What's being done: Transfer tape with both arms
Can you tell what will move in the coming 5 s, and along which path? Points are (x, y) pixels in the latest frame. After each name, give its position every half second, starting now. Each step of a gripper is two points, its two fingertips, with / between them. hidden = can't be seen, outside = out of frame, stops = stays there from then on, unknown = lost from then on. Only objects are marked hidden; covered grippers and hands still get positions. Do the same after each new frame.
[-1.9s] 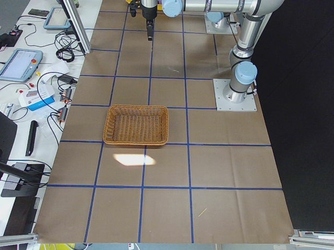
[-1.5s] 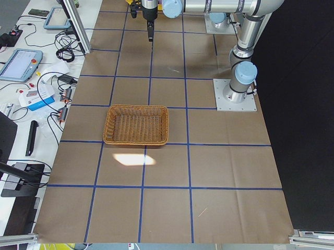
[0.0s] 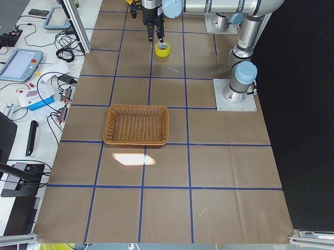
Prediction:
yellow tape roll: (162, 49) (162, 49) (162, 49) (162, 49) (161, 49) (160, 48) (140, 63) (135, 103) (131, 125) stops
left gripper: (151, 42)/(151, 38) (154, 47)/(154, 42) (157, 52)/(157, 47) (160, 57)/(160, 51) (159, 56)/(159, 52) (158, 55)/(159, 52) (137, 71)/(138, 68) (127, 112)/(129, 110) (128, 128)/(130, 124) (137, 91)/(138, 87) (146, 54)/(146, 50)

